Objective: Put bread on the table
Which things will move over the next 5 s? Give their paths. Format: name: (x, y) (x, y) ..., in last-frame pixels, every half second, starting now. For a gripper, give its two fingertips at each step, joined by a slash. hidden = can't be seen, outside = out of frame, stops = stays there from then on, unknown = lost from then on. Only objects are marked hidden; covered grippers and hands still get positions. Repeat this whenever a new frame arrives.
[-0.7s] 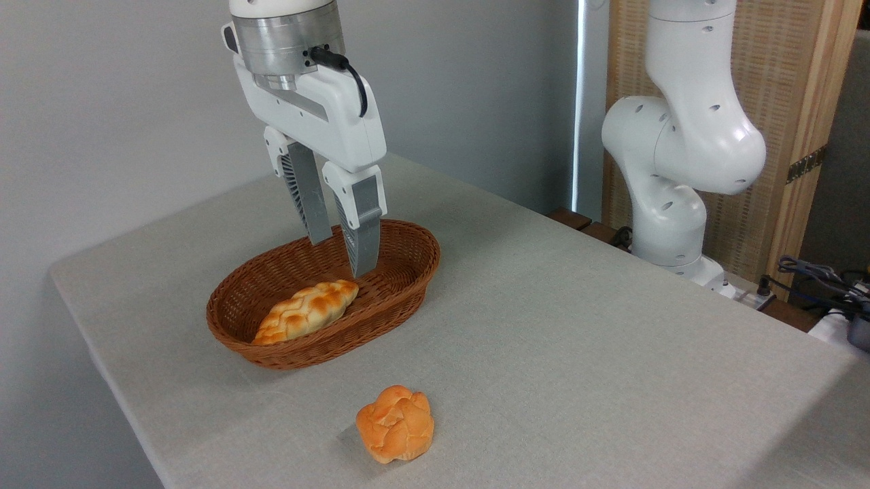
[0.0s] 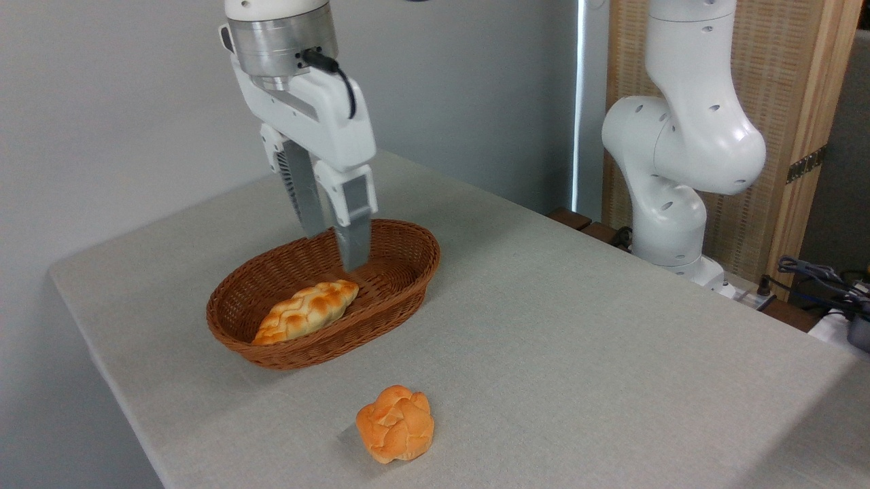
long braided bread loaf: (306, 311) (306, 311) (306, 311) (306, 311) (300, 309) (291, 306) (293, 307) (296, 308) (303, 299) (311, 288) (366, 302)
robot gripper: (314, 235)/(355, 269) (305, 249)/(339, 280) (304, 269)/(334, 300) (309, 286)/(338, 317) (306, 291)/(334, 323) (298, 293)/(324, 326) (300, 298)/(320, 323) (303, 302)/(317, 320) (309, 291)/(322, 307) (317, 277)/(329, 291) (368, 291)/(380, 305)

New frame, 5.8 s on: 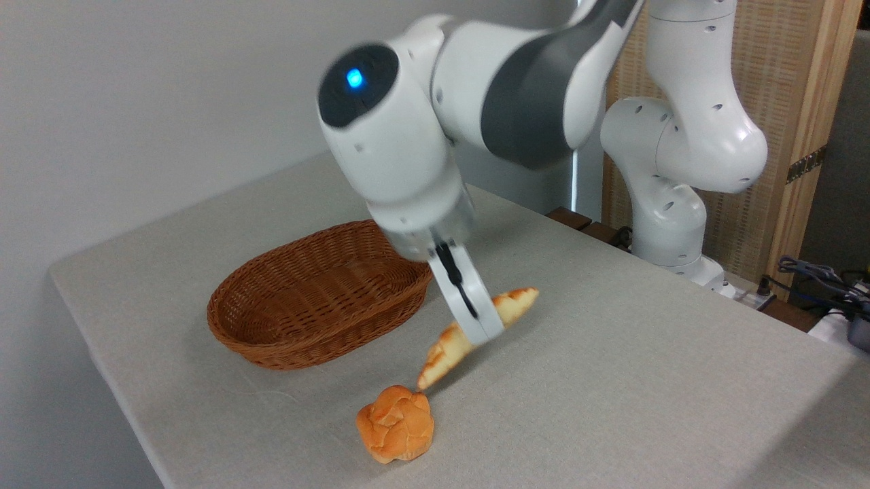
long braided bread loaf: (473, 334) (483, 337) (486, 339) (496, 349) (504, 374) (507, 384) stops
robot gripper: (468, 323)/(480, 338) (476, 327)/(488, 341) (475, 327)/(492, 346) (474, 325)/(504, 358) (481, 329)/(512, 361) (433, 293)/(472, 328) (334, 249)/(378, 285) (294, 239)/(338, 272) (304, 241)/(348, 274) (314, 243)/(360, 276) (325, 244)/(372, 277)

